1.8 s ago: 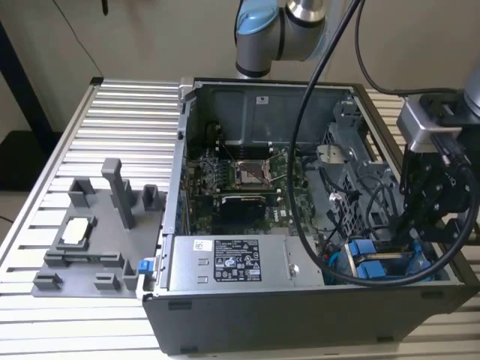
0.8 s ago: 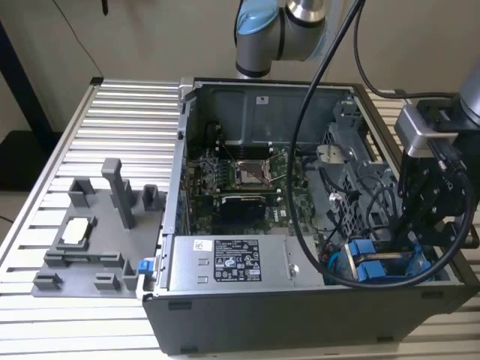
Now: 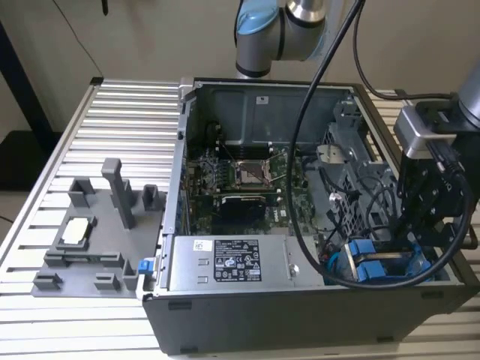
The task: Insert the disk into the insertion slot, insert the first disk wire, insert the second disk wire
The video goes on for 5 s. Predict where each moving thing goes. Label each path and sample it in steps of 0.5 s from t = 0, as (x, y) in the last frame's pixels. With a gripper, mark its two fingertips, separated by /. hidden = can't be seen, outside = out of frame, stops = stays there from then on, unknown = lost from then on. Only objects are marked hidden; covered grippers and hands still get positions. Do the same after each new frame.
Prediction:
gripper: (390, 232)/(392, 237) (389, 229)/(393, 238) (395, 222)/(399, 231) (401, 215)/(405, 224) (404, 211)/(408, 220) (403, 209)/(407, 218) (400, 202)/(403, 211) (397, 197)/(400, 205) (395, 194)/(398, 202) (391, 193)/(394, 202) (384, 193)/(387, 201)

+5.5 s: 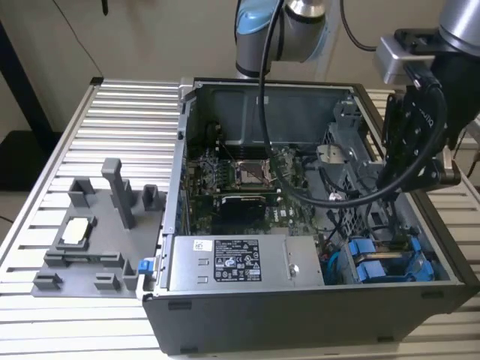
gripper: (377, 192)/(380, 200) (369, 190)/(372, 199) (362, 189)/(365, 197) (353, 188)/(356, 196) (345, 187)/(347, 196) (345, 187)/(347, 195) (344, 188)/(347, 197) (342, 190)/(345, 198) stops

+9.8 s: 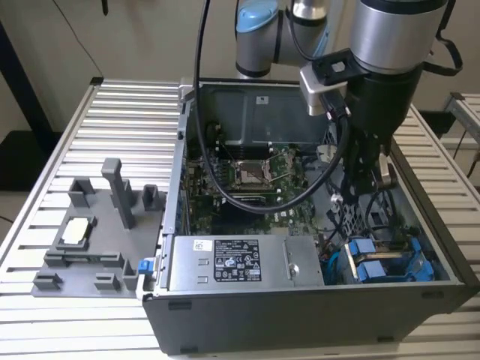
black disk wire with white tag: (340, 197) (342, 199) (345, 201) (348, 203) (351, 204) (353, 205) (342, 198) stops
gripper: (339, 197)/(341, 200) (341, 201)/(342, 204) (345, 206)/(347, 208) (351, 209)/(352, 212) (357, 213)/(358, 216) (363, 217)/(364, 220) (370, 220)/(371, 222) (373, 220)/(374, 222) (371, 216)/(373, 219) (368, 209)/(369, 212) (363, 198)/(368, 207)

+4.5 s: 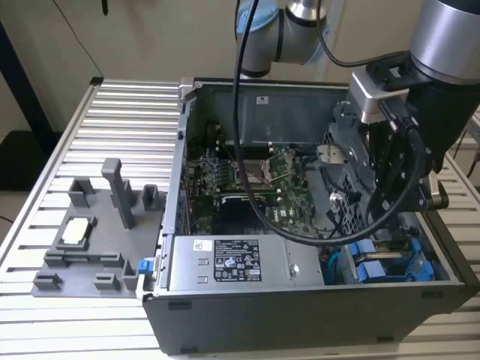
gripper: (368, 209)/(369, 212) (363, 198)/(368, 207) (356, 192)/(362, 205) (352, 187)/(358, 200) (342, 185)/(348, 197) (341, 187)/(346, 199) (341, 189)/(346, 201) (341, 190)/(346, 201) (342, 193)/(345, 200) (343, 195)/(345, 198) (346, 201)/(348, 204)

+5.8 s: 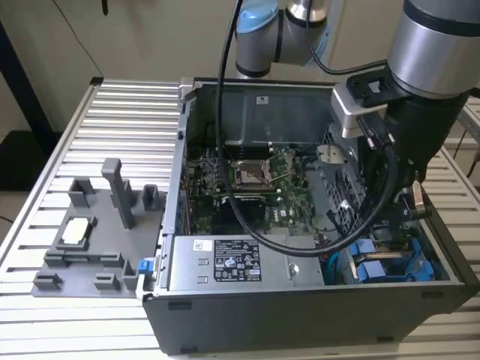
black disk wire with white tag: (349, 204) (353, 205) (356, 207) (358, 208) (359, 208) (359, 208) (359, 208) (355, 205) (345, 200) stops
gripper: (357, 213)/(359, 216) (367, 218)/(368, 221) (374, 220)/(375, 223) (380, 221)/(381, 224) (383, 221)/(384, 224) (382, 222)/(383, 224) (381, 222)/(383, 225) (381, 223)/(383, 226) (381, 224)/(382, 227) (384, 219)/(385, 222) (381, 210)/(383, 213)

